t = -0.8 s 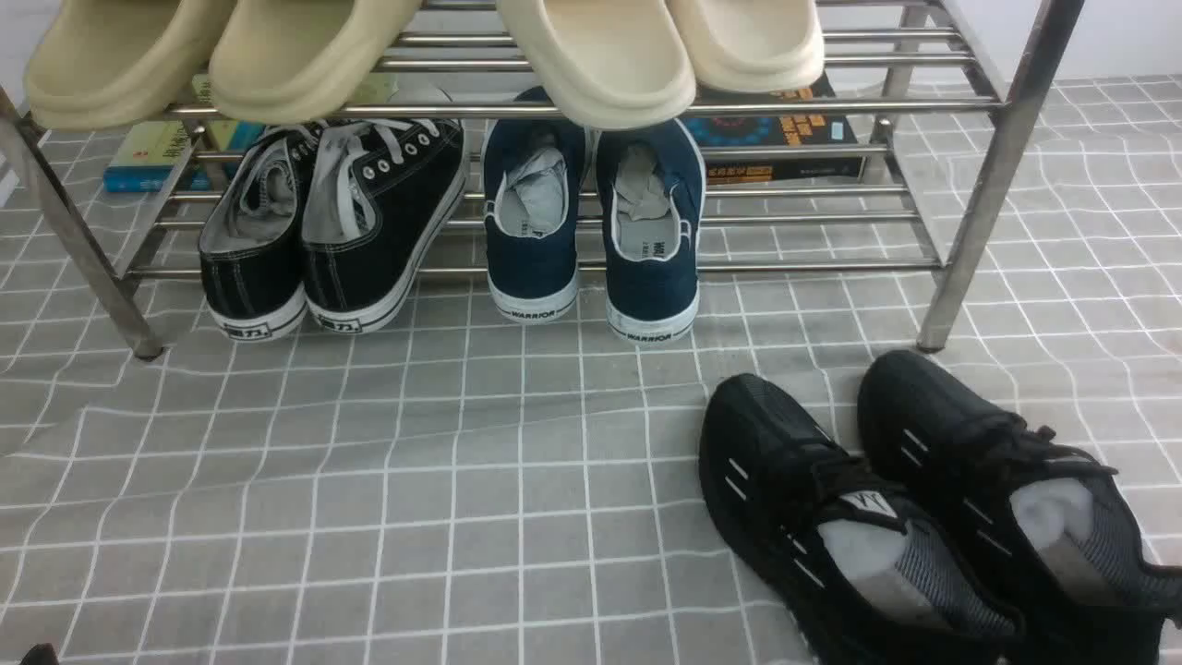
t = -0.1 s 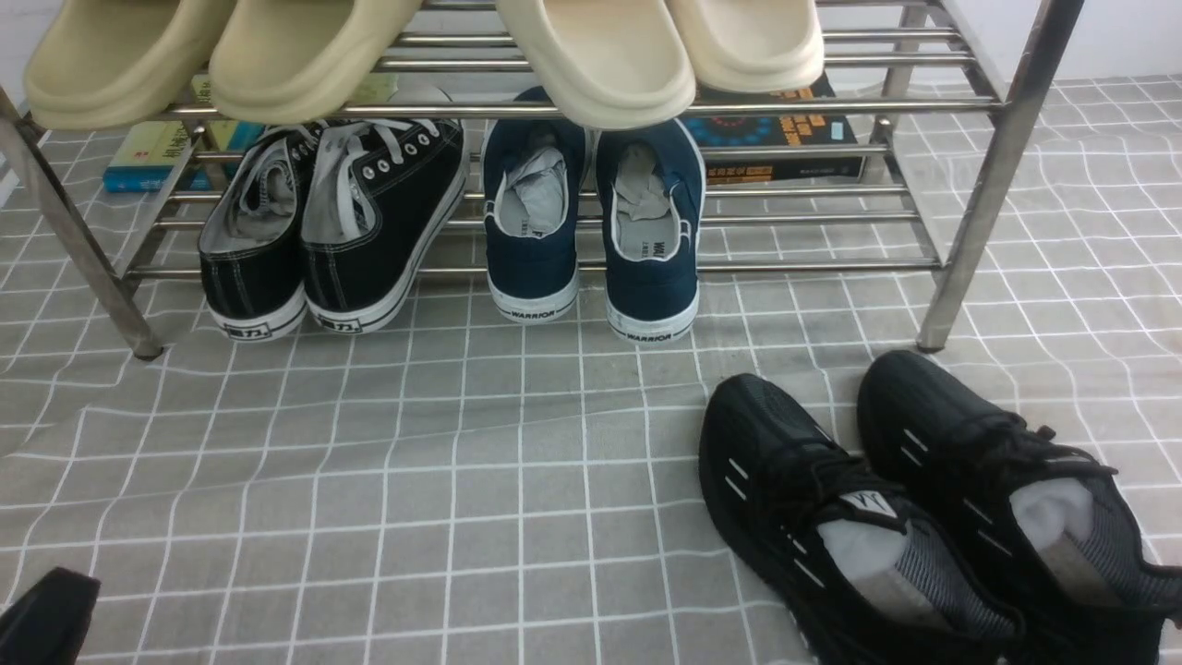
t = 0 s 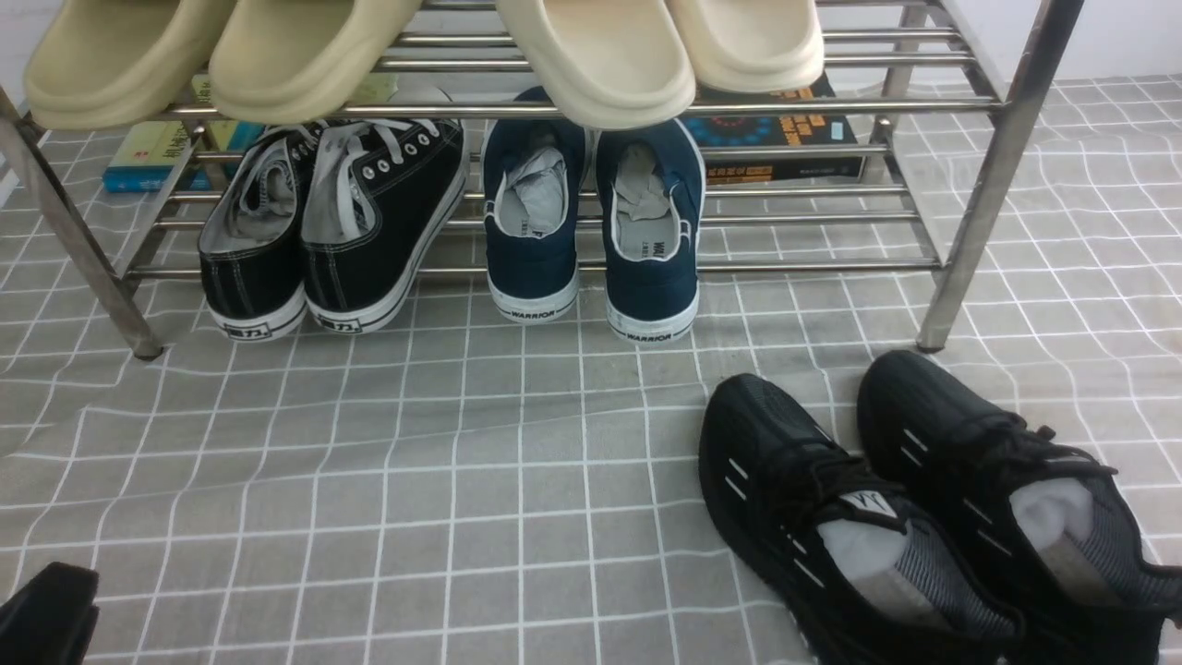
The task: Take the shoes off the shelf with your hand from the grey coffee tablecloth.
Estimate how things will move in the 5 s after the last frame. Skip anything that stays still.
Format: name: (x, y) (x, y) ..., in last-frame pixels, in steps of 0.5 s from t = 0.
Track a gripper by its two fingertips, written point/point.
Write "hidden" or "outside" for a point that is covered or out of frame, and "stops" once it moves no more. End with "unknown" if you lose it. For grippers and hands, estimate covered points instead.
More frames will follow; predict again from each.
black canvas sneaker with white laces: (268, 222) (268, 222) (268, 222) (268, 222) (267, 222) (266, 223) (265, 223) (235, 243) (176, 409) (151, 506) (151, 510)
robot's left gripper: (73, 610)/(74, 580) outside (76, 433)/(113, 405) (136, 285)/(178, 223) (174, 285)/(200, 236) (168, 270)/(202, 220) (175, 291)/(216, 240) (173, 291)/(177, 287) (48, 427)/(53, 422) (46, 565)/(60, 553) (33, 391)/(123, 343)

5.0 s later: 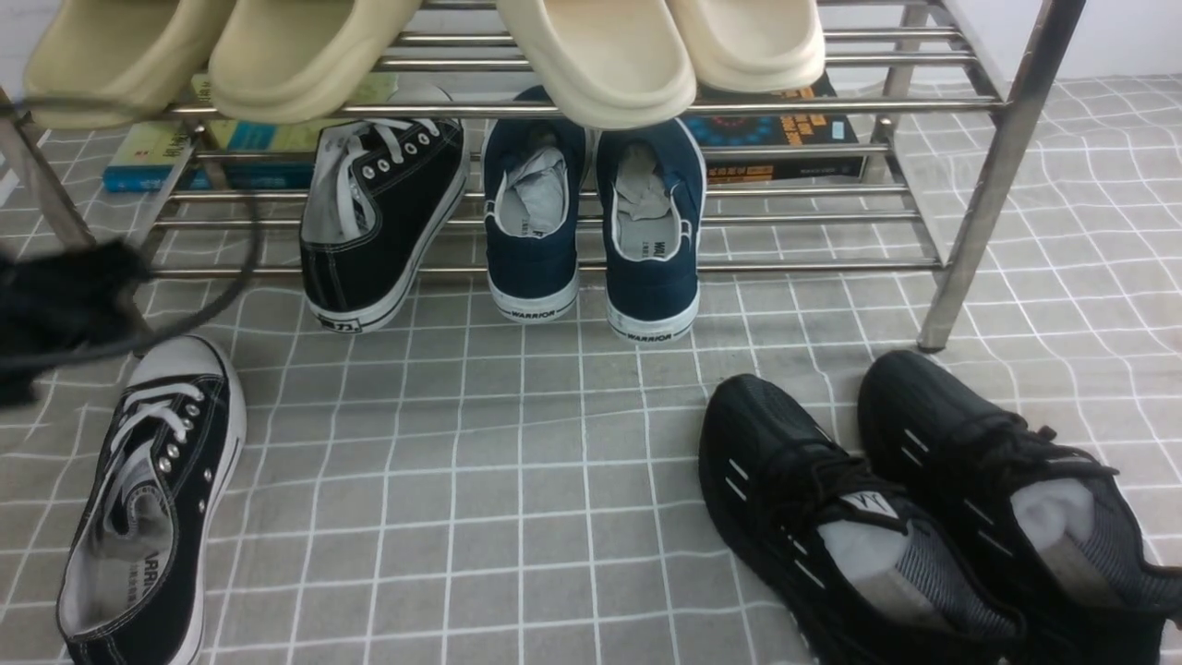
black canvas sneaker with white laces: (380, 212) (380, 214) (361, 228) (327, 276) (356, 386) (309, 453) (301, 498) stops
robot's left gripper: (33, 391)/(123, 343) (247, 269)/(307, 220) (306, 286)/(317, 276) (244, 335)/(247, 333) (274, 500)/(277, 497) (202, 563)/(207, 560) (191, 572)/(215, 554) (103, 527)/(149, 502) (128, 629)/(128, 629) (171, 579)/(173, 579) (121, 608)/(125, 607)

